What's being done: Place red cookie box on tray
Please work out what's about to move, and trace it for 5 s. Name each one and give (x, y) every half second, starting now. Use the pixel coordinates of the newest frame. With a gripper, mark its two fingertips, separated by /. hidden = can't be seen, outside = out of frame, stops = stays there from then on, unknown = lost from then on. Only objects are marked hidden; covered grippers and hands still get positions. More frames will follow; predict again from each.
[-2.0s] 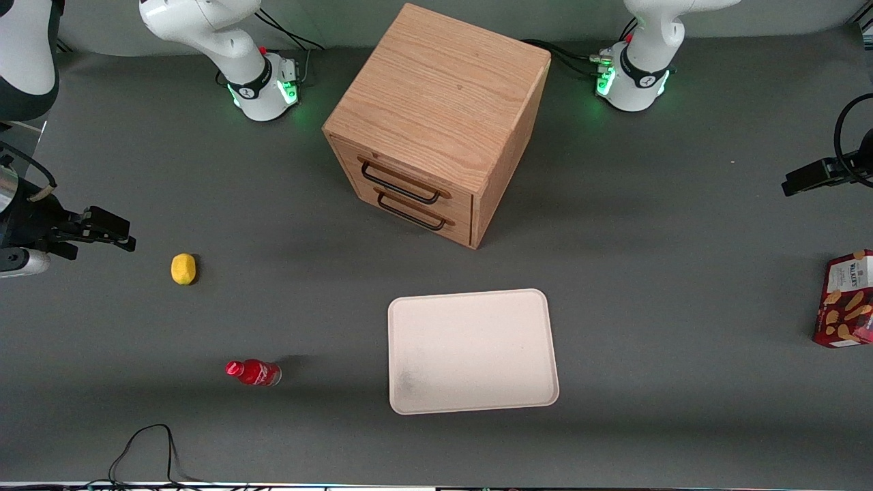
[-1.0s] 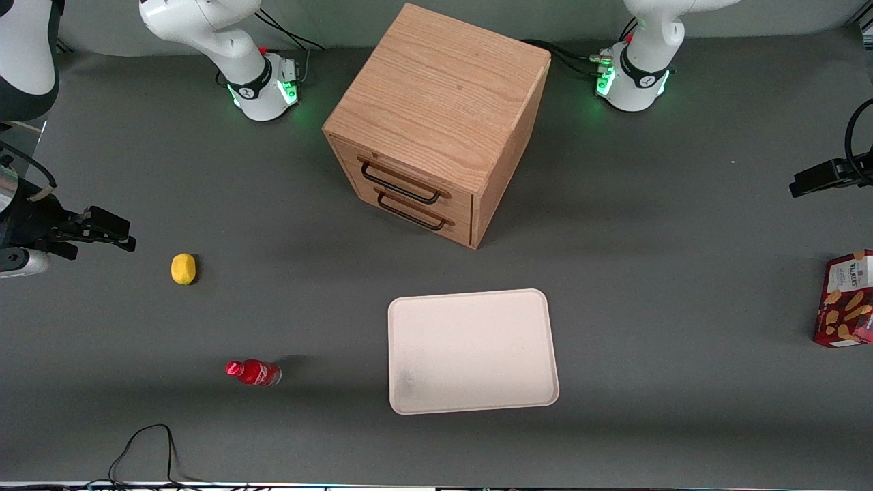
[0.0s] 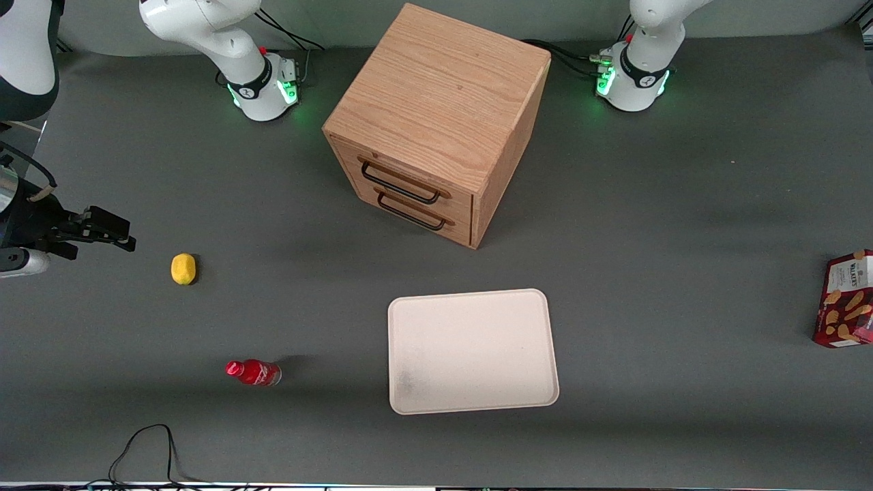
red cookie box: (848, 299) (848, 299) (848, 299) (848, 299) (848, 299) (848, 299) (848, 299) (856, 292) (867, 283) (872, 261) (852, 240)
gripper: outside outside outside outside (868, 279)/outside (851, 289)/outside (848, 295)/(871, 303) (855, 299)/(858, 300) (865, 287)/(867, 287) outside outside

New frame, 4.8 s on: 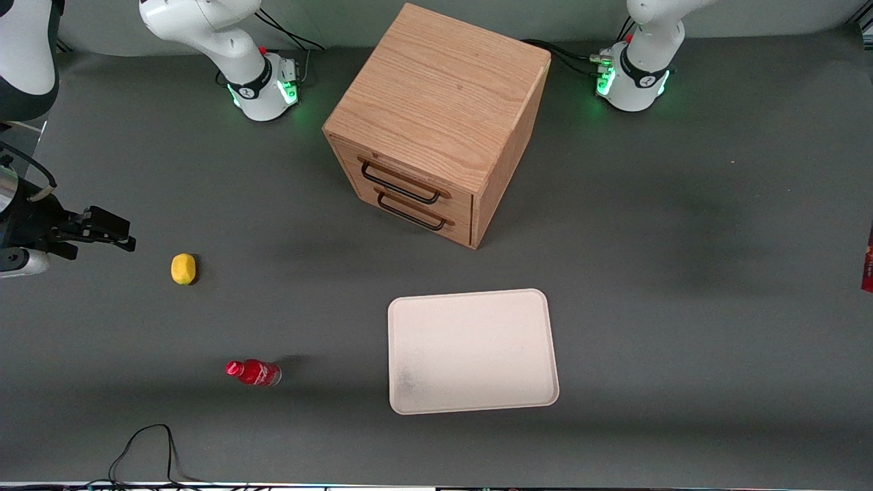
red cookie box: (872, 237) (820, 245) (742, 262) (662, 280) (592, 296) (571, 316) (549, 341) (542, 346) stops
gripper: outside (813, 246)/(816, 246) (657, 274)/(660, 274) (596, 292)/(598, 291) (595, 295)/(597, 295) (574, 316)/(576, 315) (548, 340)/(550, 340) (538, 348)/(540, 348) (538, 347)/(540, 347) (541, 347)/(545, 346) (527, 348)/(560, 344)

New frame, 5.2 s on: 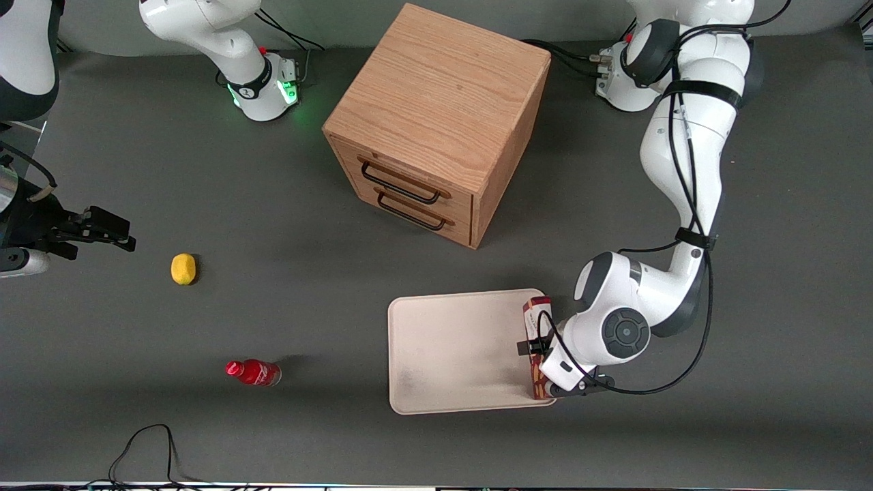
gripper: (525, 349)/(563, 344) (532, 339)/(572, 333) (569, 314)/(615, 308) (682, 260)/(736, 254) (760, 227)/(818, 220) (764, 197)/(820, 188) (756, 189)/(814, 182) (760, 193)/(819, 186) stops

